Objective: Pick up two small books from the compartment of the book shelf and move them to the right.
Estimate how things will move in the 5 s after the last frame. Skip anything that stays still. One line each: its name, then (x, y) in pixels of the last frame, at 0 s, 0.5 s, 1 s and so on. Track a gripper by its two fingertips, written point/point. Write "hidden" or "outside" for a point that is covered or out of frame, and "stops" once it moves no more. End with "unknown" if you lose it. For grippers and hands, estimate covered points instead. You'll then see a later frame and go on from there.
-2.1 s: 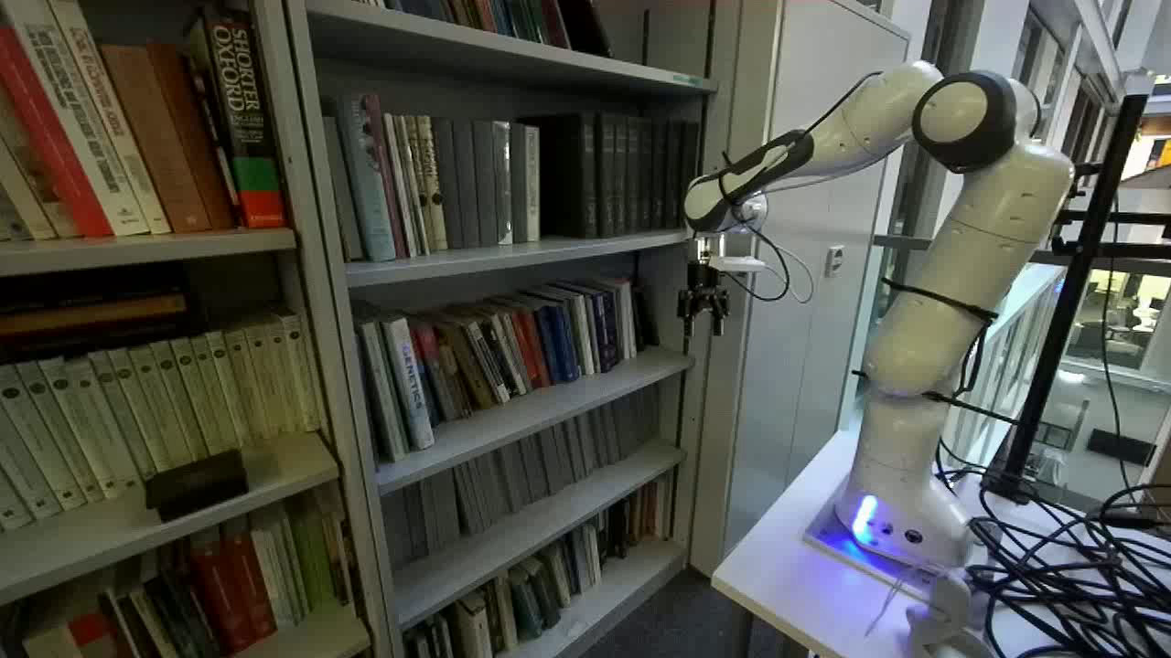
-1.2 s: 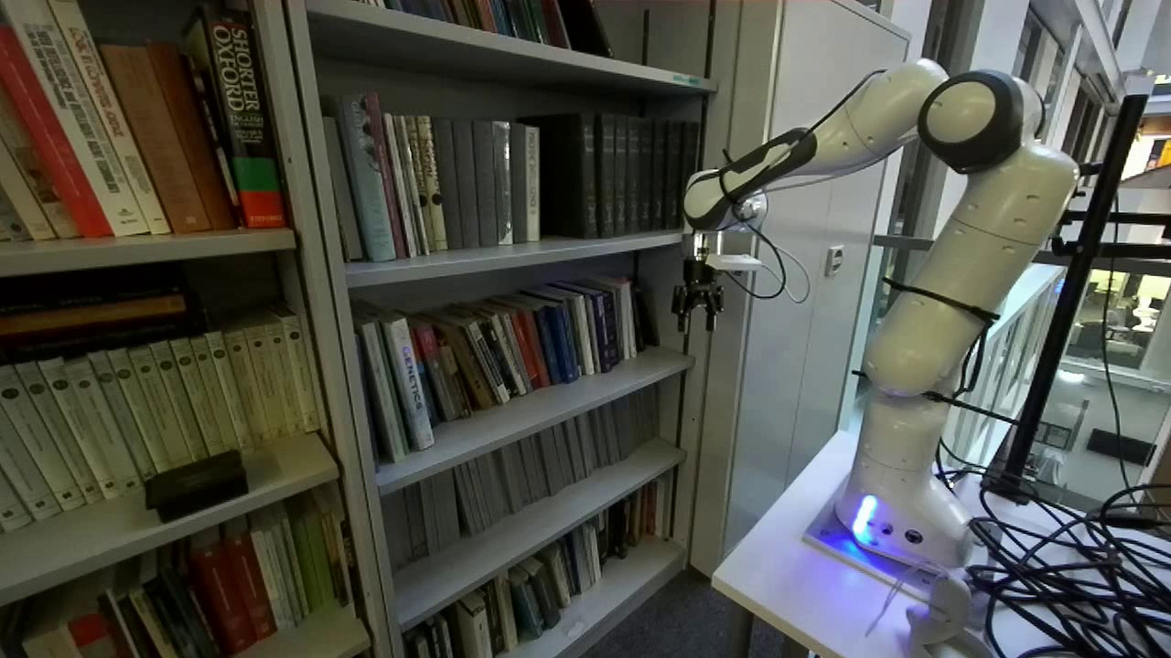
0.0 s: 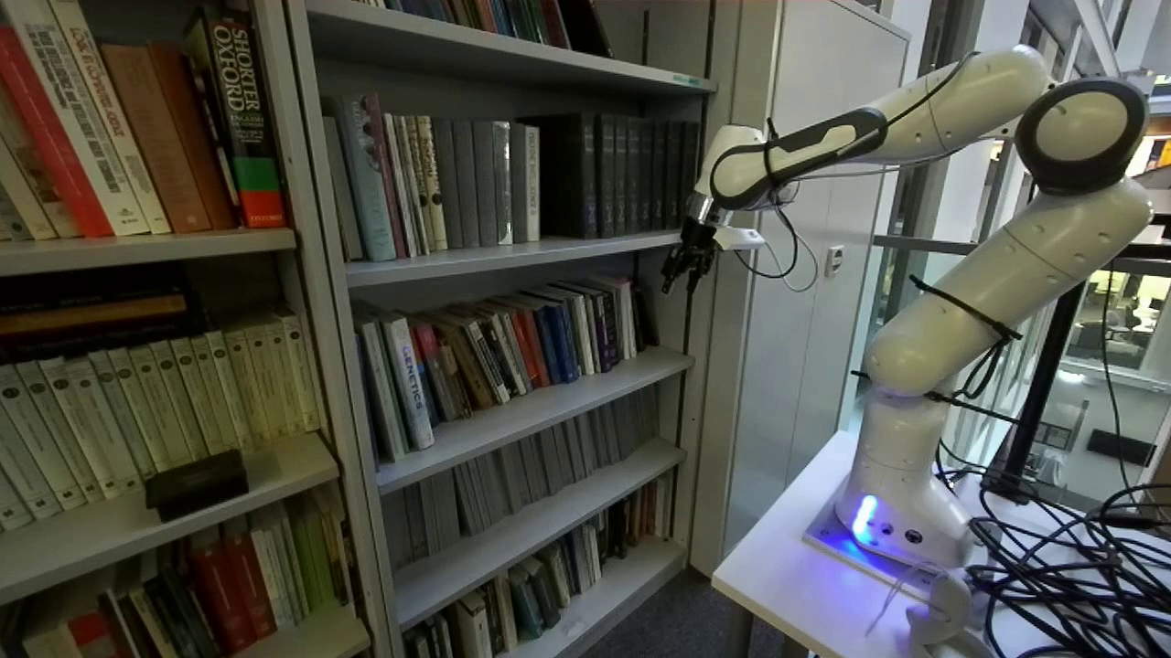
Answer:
gripper: (689, 290)/(666, 294) (679, 281)/(657, 287) (630, 257)/(612, 264) (599, 239)/(586, 243) (598, 239)/(584, 243) (561, 223)/(545, 227) (521, 202)/(498, 205) (507, 195)/(481, 197) (506, 197)/(481, 199) (479, 185)/(452, 186) (453, 179)/(423, 181)

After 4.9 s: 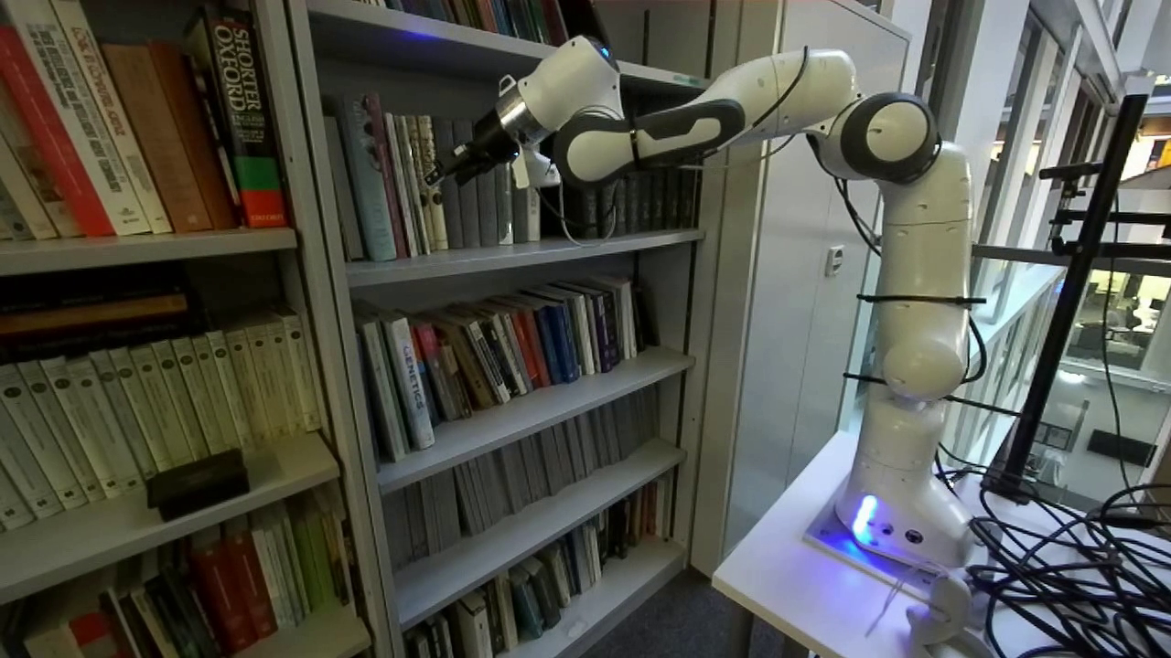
thin white paperback book: (393, 181) (393, 181) (393, 181) (393, 181) (393, 181) (393, 181) (396, 181) (397, 181) (397, 181) (413, 181) (432, 177)
gripper: (457, 180)/(428, 181) (453, 178)/(417, 178) (454, 182)/(417, 184) (457, 178)/(418, 179) (451, 176)/(412, 178) (452, 174)/(412, 176) (437, 174)/(415, 175) (423, 175)/(419, 175) (415, 176)/(412, 176) (431, 176)/(429, 176) (453, 164)/(451, 165)

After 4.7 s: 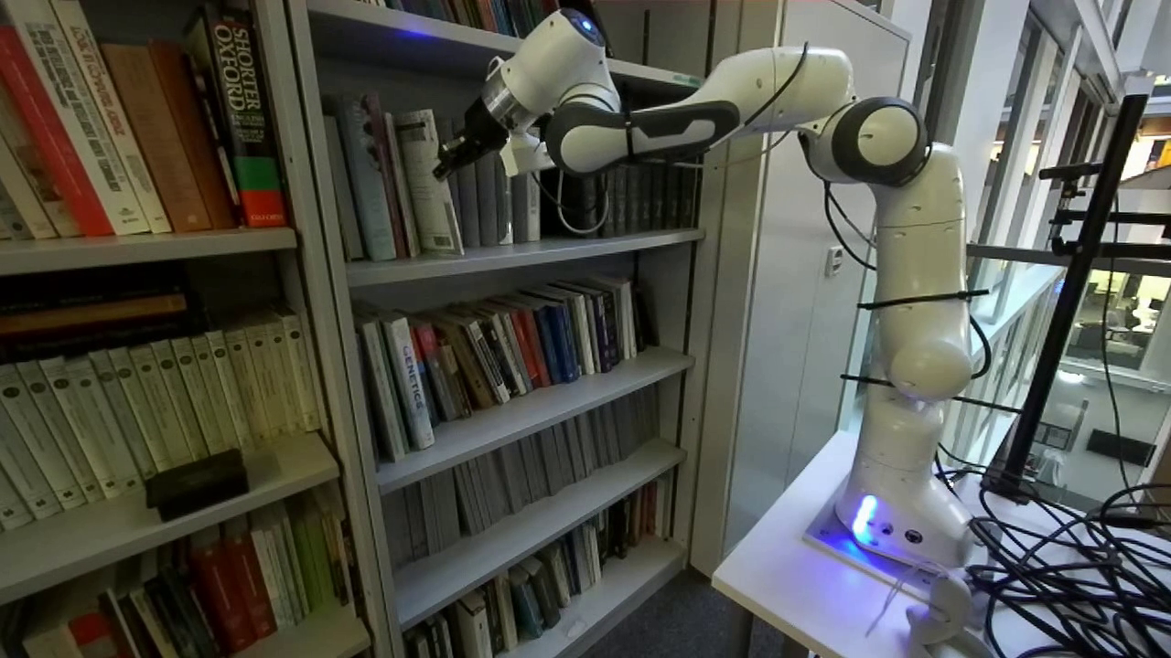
thin white paperback book: (419, 181) (438, 175) (457, 170) (491, 174) (525, 177) (544, 176) (560, 181) (560, 177) (554, 172) stops
gripper: (441, 174)/(438, 174) (462, 158)/(460, 158) (493, 158)/(490, 159) (524, 169)/(521, 169) (548, 166)/(545, 166) (566, 166)/(563, 166) (580, 173)/(576, 173) (584, 171)/(581, 171) (564, 158)/(561, 158) (555, 153)/(552, 154) (565, 162)/(562, 163)

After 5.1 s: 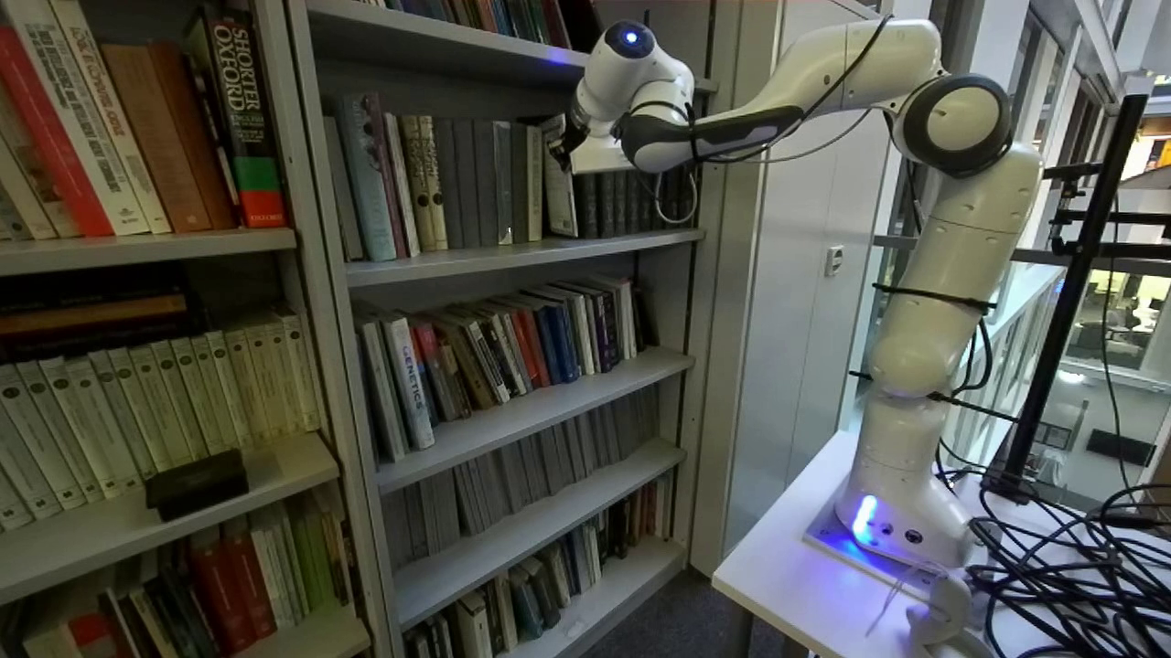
gripper: (568, 167)/(565, 167) (561, 174)/(558, 174) (545, 171)/(542, 172) (558, 169)/(555, 169) (552, 171)/(549, 171) (544, 170)/(541, 170) (550, 164)/(548, 164) (548, 172)/(546, 172) (546, 173)/(543, 173) (552, 170)/(531, 172) (564, 169)/(529, 172)

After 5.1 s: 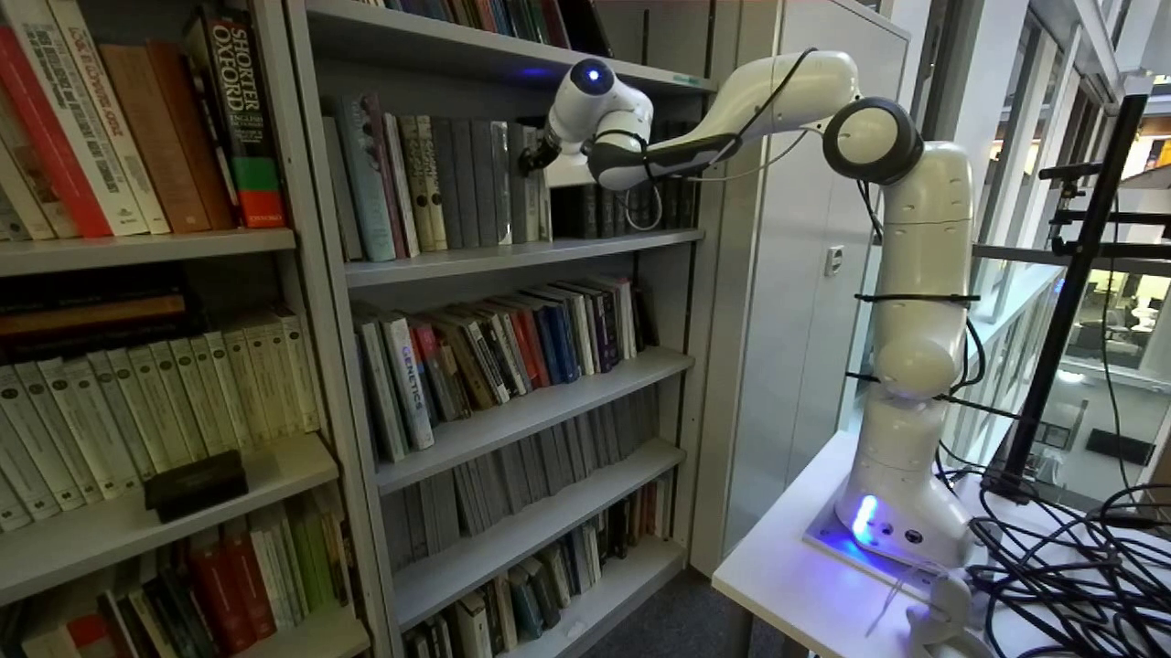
gripper: (563, 169)/(528, 173) (539, 176)/(504, 179) (515, 165)/(482, 170) (482, 152)/(453, 157) (469, 154)/(440, 159) (467, 155)/(438, 161) (452, 173)/(424, 181) (443, 166)/(412, 175) (439, 164)/(403, 173) (435, 158)/(396, 165) (436, 158)/(395, 165)

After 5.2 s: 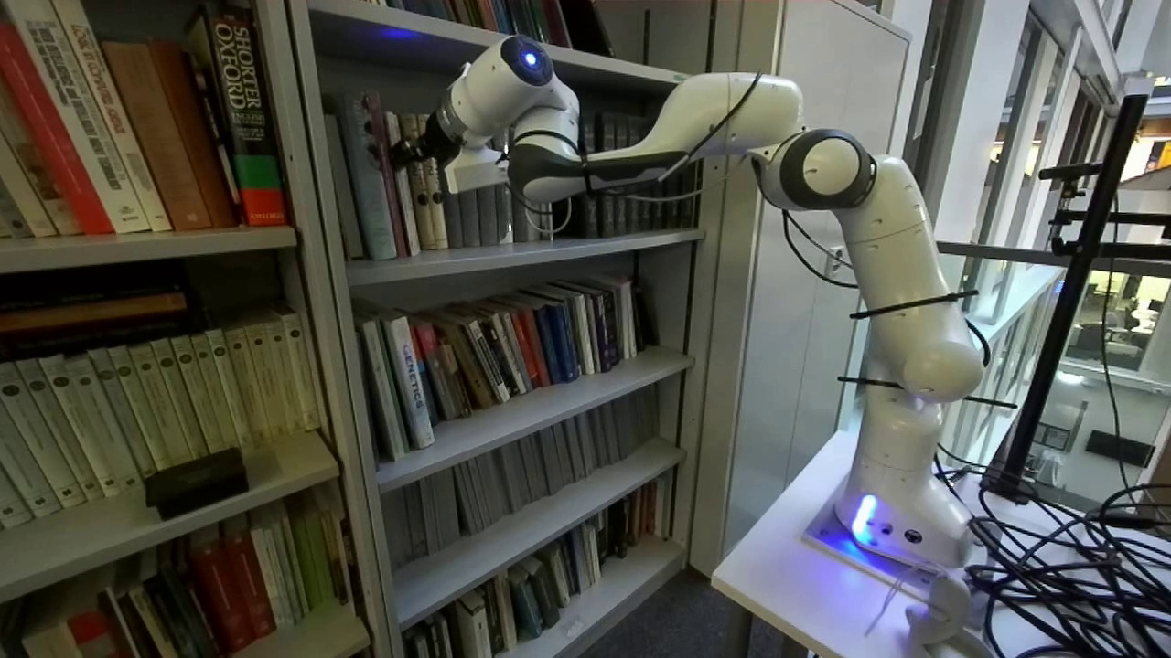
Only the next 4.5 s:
gripper: (437, 158)/(396, 165) (439, 159)/(398, 166) (423, 162)/(403, 165) (413, 164)/(413, 164) (422, 164)/(412, 165) (434, 160)/(401, 166) (437, 158)/(396, 166) (437, 155)/(395, 162) stops

